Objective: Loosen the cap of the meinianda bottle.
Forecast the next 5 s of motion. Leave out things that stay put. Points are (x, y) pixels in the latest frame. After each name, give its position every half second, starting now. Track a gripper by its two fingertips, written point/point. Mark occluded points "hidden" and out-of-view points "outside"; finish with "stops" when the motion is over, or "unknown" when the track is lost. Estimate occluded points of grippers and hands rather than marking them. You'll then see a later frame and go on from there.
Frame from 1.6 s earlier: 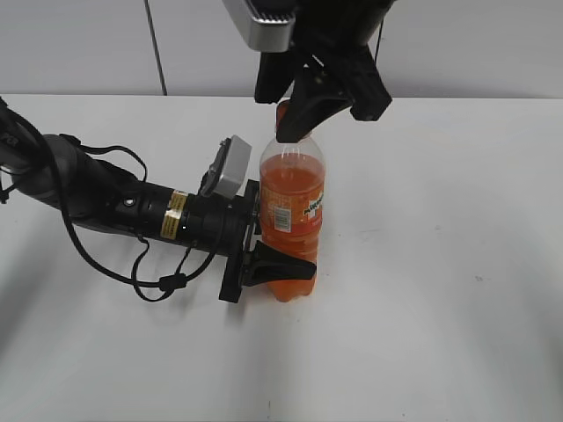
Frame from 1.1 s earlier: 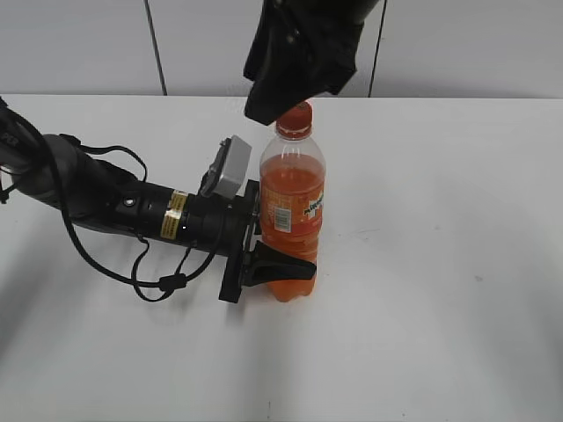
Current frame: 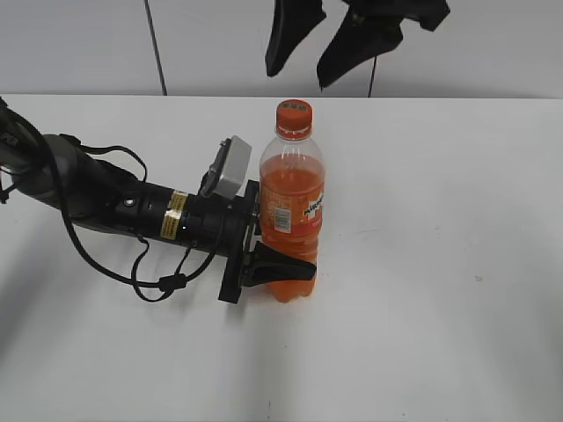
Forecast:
robot's right gripper: (276, 72)/(319, 82) (276, 95)/(318, 105) (275, 113)/(315, 122) (278, 114)/(311, 121) (278, 113)/(309, 119) (276, 119)/(301, 114) (283, 127)/(292, 109) (291, 132)/(285, 109) (295, 133)/(282, 110) (296, 134)/(281, 110) (295, 134)/(278, 104)

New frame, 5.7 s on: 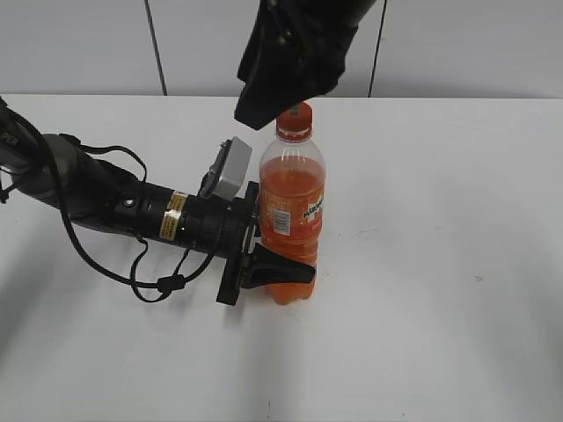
robot's right gripper: (249, 115)/(252, 83) (261, 74)/(304, 76) (291, 76)/(339, 90) (283, 103)/(329, 116) (279, 104)/(325, 117) (275, 114)/(319, 127) (282, 117)/(313, 126) (284, 123)/(310, 120) (284, 131)/(295, 114) (292, 135)/(288, 113) (295, 133)/(287, 110)

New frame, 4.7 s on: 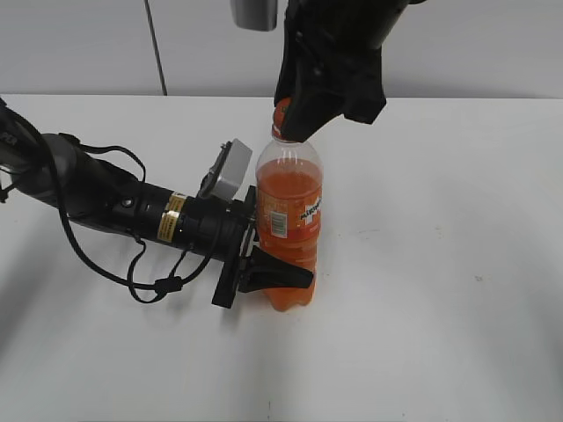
orange bottle cap: (290, 114) (293, 111) (306, 83) (319, 55) (408, 108) (450, 192) (489, 244) (492, 264) (488, 279) (481, 280) (476, 279)
orange soda bottle: (289, 215) (291, 215) (292, 215) (292, 215) (291, 217) (292, 217) (293, 211) (293, 209) (293, 208) (293, 208) (294, 203)
robot's left gripper: (313, 254)/(309, 281) (313, 254)/(309, 281) (314, 254)/(309, 281) (314, 254)/(309, 281) (313, 254)/(309, 281) (311, 252)/(306, 281) (313, 242)/(309, 271) (313, 239)/(310, 268) (313, 239)/(310, 268) (313, 239)/(310, 267) (314, 234)/(311, 263)
robot's right gripper: (293, 135)/(286, 112) (296, 131)/(288, 108) (296, 113)/(289, 89) (302, 62)/(310, 43) (404, 102)/(422, 97) (433, 206)/(452, 203) (477, 253)/(499, 255) (480, 281)/(502, 284) (477, 285)/(498, 288) (468, 285)/(504, 291) (471, 224)/(510, 231)

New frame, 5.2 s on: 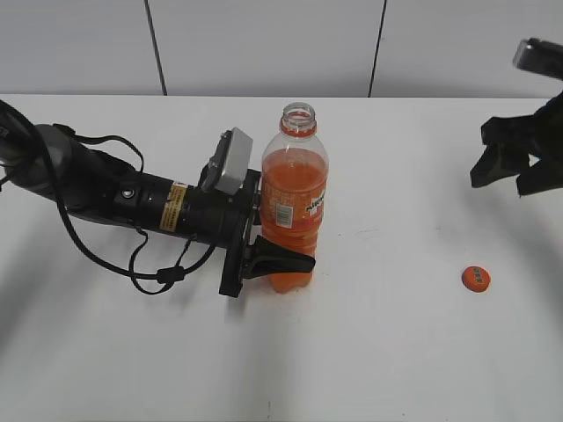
robot's left gripper: (314, 233)/(312, 261) (317, 223)/(315, 258) (319, 205)/(317, 246) (324, 142)/(322, 188) (317, 32)/(322, 83) outside (2, 70)/(60, 75) outside outside outside outside
robot's right gripper: (479, 185)/(518, 192) (493, 144)/(534, 150) (497, 139)/(539, 145) (514, 77)/(556, 83) (525, 34)/outside (538, 3)/outside (561, 36)/outside outside outside stops

